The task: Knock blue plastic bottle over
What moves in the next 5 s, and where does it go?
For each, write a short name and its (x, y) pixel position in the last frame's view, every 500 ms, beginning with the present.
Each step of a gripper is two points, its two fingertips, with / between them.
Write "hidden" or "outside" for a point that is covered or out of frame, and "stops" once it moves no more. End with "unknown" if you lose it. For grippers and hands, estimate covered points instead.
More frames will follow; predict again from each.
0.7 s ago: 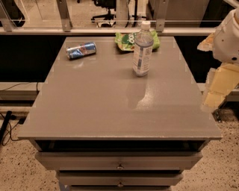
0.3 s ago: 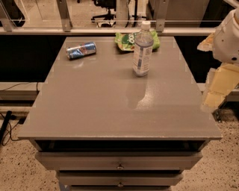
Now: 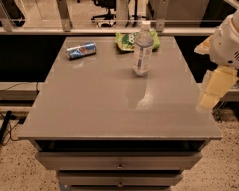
clear plastic bottle with blue label: (143, 50) (143, 50) (143, 50) (143, 50) (143, 50) (142, 50) (136, 51) (124, 61) (109, 85) (126, 94) (137, 99)
robot gripper with yellow fingers: (202, 110)/(195, 51) (181, 105)/(180, 52) (166, 95)/(170, 47) (154, 83)/(163, 38) (142, 70)/(155, 30) (133, 65)/(146, 32) (124, 63)/(137, 34) (114, 65)/(127, 34) (102, 68)/(115, 34) (102, 73)/(115, 38) (118, 74)/(129, 39)

